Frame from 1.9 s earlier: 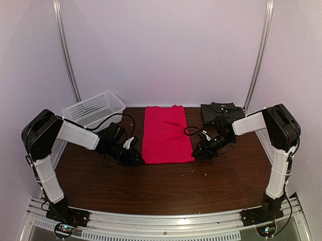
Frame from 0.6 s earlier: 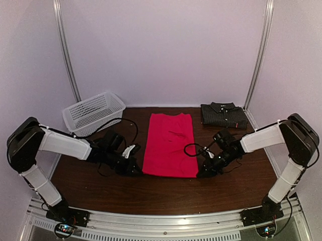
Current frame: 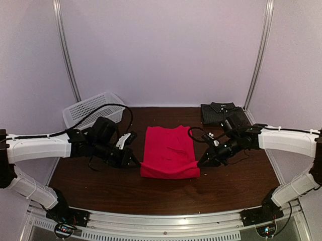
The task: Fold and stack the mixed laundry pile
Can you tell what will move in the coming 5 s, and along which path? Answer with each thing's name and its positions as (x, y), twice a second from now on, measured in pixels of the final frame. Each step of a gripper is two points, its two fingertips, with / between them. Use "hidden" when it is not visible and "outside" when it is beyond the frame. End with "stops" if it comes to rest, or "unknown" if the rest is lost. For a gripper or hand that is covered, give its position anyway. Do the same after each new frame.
red t-shirt: (170, 153) (170, 150) (170, 160) (171, 169) (172, 169) (173, 166) (174, 171) (175, 176) (174, 184) (172, 186) (172, 186)
left gripper: (140, 166)/(141, 164) (144, 145)/(145, 144) (144, 161)/(145, 160) (143, 169)/(144, 168) (143, 160)/(144, 159) (144, 155)/(145, 153) (145, 164)/(146, 162) (145, 173)/(146, 171) (143, 176)/(145, 174) (143, 165)/(152, 163) (149, 178)/(167, 178)
right gripper: (197, 165)/(198, 167) (191, 142)/(192, 144) (193, 159)/(194, 161) (196, 168)/(197, 170) (198, 160)/(199, 162) (198, 153)/(199, 155) (198, 161)/(199, 163) (199, 169)/(200, 171) (200, 170)/(202, 172) (189, 152)/(194, 156) (172, 162)/(176, 165)

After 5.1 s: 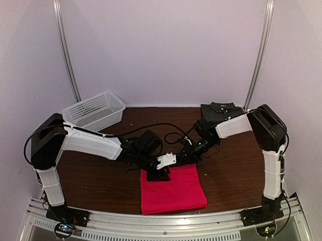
left gripper: (150, 180)/(170, 180) (150, 184)/(171, 183) (153, 183)/(174, 183) (154, 183)/(175, 181) (158, 174)/(178, 171) (157, 168)/(175, 163) (158, 165)/(176, 161) (158, 162)/(176, 157) (153, 156)/(167, 152) (143, 152)/(151, 149) (148, 159)/(153, 156)
right gripper: (170, 164)/(174, 166) (177, 168)/(182, 170) (177, 152)/(182, 154) (179, 168)/(183, 171) (178, 165)/(183, 169) (177, 160)/(181, 162) (178, 157)/(182, 159) (179, 153)/(183, 156) (187, 149)/(193, 153) (199, 151)/(205, 155) (198, 159)/(203, 162)

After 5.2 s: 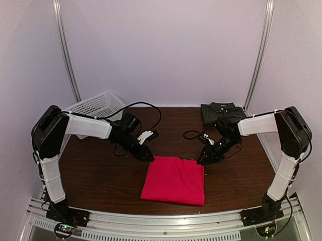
red t-shirt: (175, 181) (175, 181) (175, 181) (175, 181) (175, 180) (175, 180) (174, 178) (173, 175) (173, 171) (172, 167) (172, 167)
left gripper: (149, 161)/(154, 159) (151, 159)/(154, 158) (152, 159)/(154, 157) (150, 155)/(152, 153) (150, 156)/(153, 154) (153, 159)/(155, 157) (152, 153)/(154, 152) (150, 151)/(152, 149) (146, 148)/(150, 146) (141, 137)/(150, 132) (152, 149)/(164, 144)
right gripper: (197, 162)/(202, 165) (198, 161)/(201, 163) (199, 161)/(201, 163) (200, 159)/(202, 161) (201, 159)/(202, 161) (200, 159)/(202, 161) (201, 159)/(202, 161) (200, 157)/(202, 159) (198, 146)/(201, 148) (194, 125)/(203, 128) (188, 130)/(198, 138)

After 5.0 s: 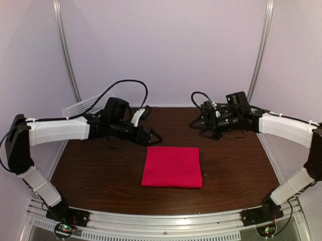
left gripper: (150, 145)/(162, 141) (159, 173)/(172, 170) (148, 168)/(159, 165) (167, 183)/(182, 179) (177, 198)/(194, 196) (176, 191)/(192, 189) (176, 187)/(192, 185) (174, 187)/(189, 184) (171, 188)/(186, 185) (164, 180)/(178, 174) (156, 172)/(170, 162)
right gripper: (189, 126)/(199, 134) (179, 162)/(188, 172) (183, 165)/(190, 175) (205, 146)/(214, 156) (210, 154)/(220, 166) (207, 162)/(215, 176) (200, 162)/(205, 177) (195, 160)/(198, 174) (190, 158)/(194, 171) (190, 156)/(193, 164) (189, 153)/(191, 157)

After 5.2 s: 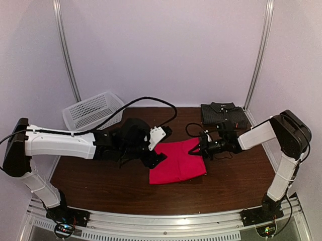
red t-shirt: (177, 162) (211, 130) (204, 144) (186, 155) (174, 163) (175, 163) (171, 166) (168, 169) (167, 168) (162, 165) (162, 165)
left gripper: (152, 168)/(167, 157) (139, 159)/(150, 146) (124, 151)/(131, 137) (122, 149)/(128, 138) (128, 153)/(134, 145) (151, 167)/(157, 164) (147, 159)/(153, 157) (142, 152)/(147, 149) (140, 153)/(143, 151) (138, 149)/(142, 146) (160, 169)/(175, 161)
right gripper: (189, 152)/(191, 154) (213, 118)/(214, 121) (180, 140)/(185, 146) (169, 137)/(178, 140) (168, 142)/(179, 143) (189, 166)/(196, 167) (190, 155)/(197, 157) (190, 145)/(197, 147) (188, 145)/(193, 147) (192, 139)/(201, 142) (202, 144)/(212, 151)

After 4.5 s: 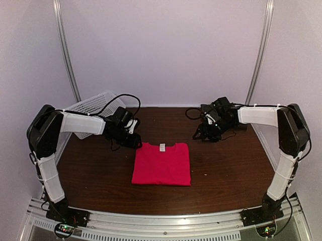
red t-shirt: (162, 165) (162, 165) (162, 165) (162, 165) (164, 164) (165, 163) (165, 164) (165, 164) (169, 156) (184, 131) (197, 121)
left gripper: (138, 148)/(142, 146) (160, 170)/(176, 163) (165, 190)/(181, 187) (166, 191)/(181, 188) (169, 186)/(185, 181) (172, 182)/(188, 175) (172, 181)/(189, 173) (171, 181)/(188, 173) (168, 178)/(184, 168) (156, 169)/(168, 160) (152, 172)/(164, 163)
right gripper: (193, 138)/(202, 141) (203, 145)/(212, 152) (205, 152)/(215, 165) (203, 155)/(210, 170) (195, 157)/(201, 174) (190, 157)/(196, 173) (188, 156)/(195, 169) (187, 154)/(192, 165) (186, 143)/(188, 150) (190, 115)/(191, 117) (203, 106)/(204, 109)

